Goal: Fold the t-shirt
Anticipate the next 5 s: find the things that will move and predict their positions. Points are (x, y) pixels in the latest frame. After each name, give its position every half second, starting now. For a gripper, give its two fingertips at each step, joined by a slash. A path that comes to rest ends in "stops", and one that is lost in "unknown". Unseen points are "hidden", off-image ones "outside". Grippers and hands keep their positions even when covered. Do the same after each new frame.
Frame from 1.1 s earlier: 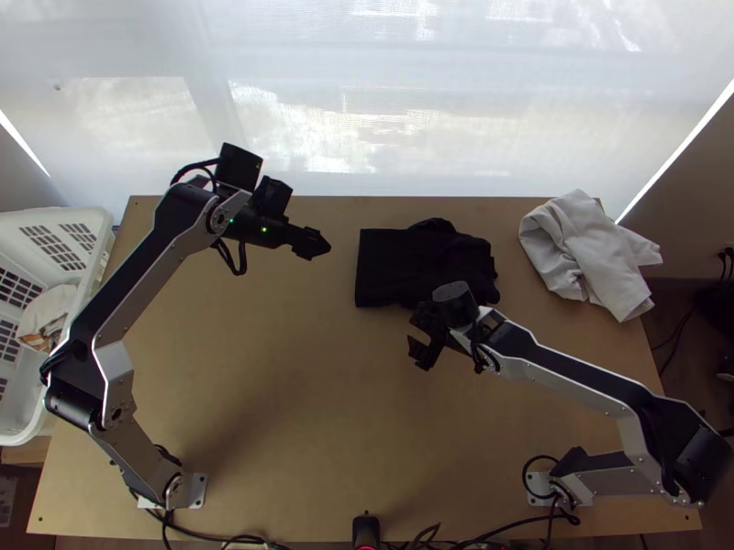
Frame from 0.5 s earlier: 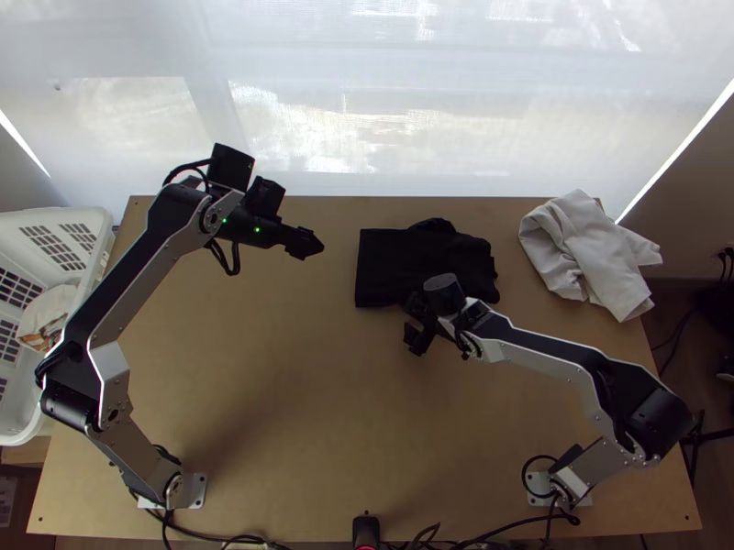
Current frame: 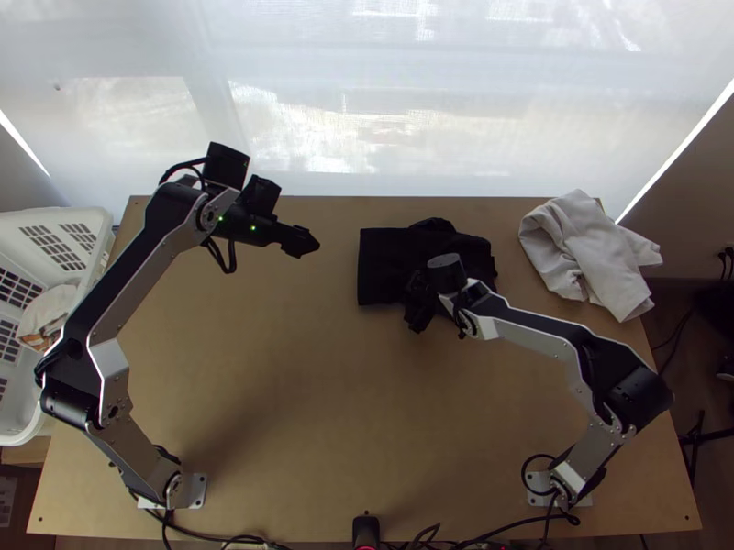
black t-shirt: (427, 264) (427, 260) (436, 246) (479, 218) (581, 196) (645, 194) (616, 221) (587, 244) (585, 248) (588, 251) (591, 255)
robot's left gripper: (292, 238)/(321, 249) (290, 236)/(319, 247) (296, 233)/(326, 244) (301, 234)/(331, 247) (297, 243)/(327, 256) (288, 254)/(318, 269) (275, 267)/(305, 282) (270, 269)/(300, 285) (267, 268)/(297, 283) (263, 267)/(294, 282) (247, 269)/(277, 283)
robot's right gripper: (407, 303)/(427, 271) (420, 280)/(422, 278) (432, 238)/(435, 235) (487, 190)/(491, 188) (620, 152)/(624, 151) (665, 171)/(669, 171) (609, 219)/(613, 218) (554, 262)/(571, 257) (571, 249)/(617, 241) (568, 204)/(612, 200) (552, 237)/(590, 236)

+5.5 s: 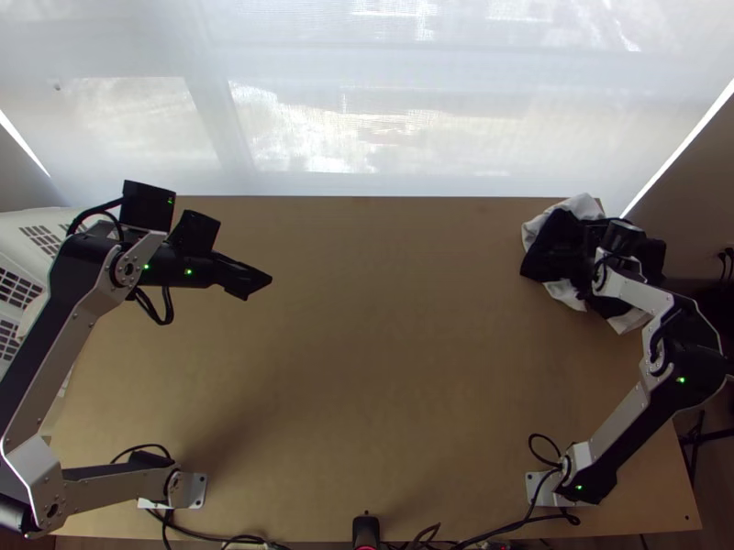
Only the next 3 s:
robot's left gripper: (243, 270)/(274, 284) (215, 258)/(251, 277) (175, 273)/(218, 293) (151, 291)/(197, 307) (119, 314)/(169, 316) (156, 337)/(197, 338) (159, 340)/(200, 341)
robot's right gripper: (562, 251)/(600, 251) (600, 198)/(650, 199) (572, 233)/(626, 234) (561, 312)/(618, 307) (529, 333)/(579, 324) (527, 339)/(573, 335) (527, 339)/(573, 337)

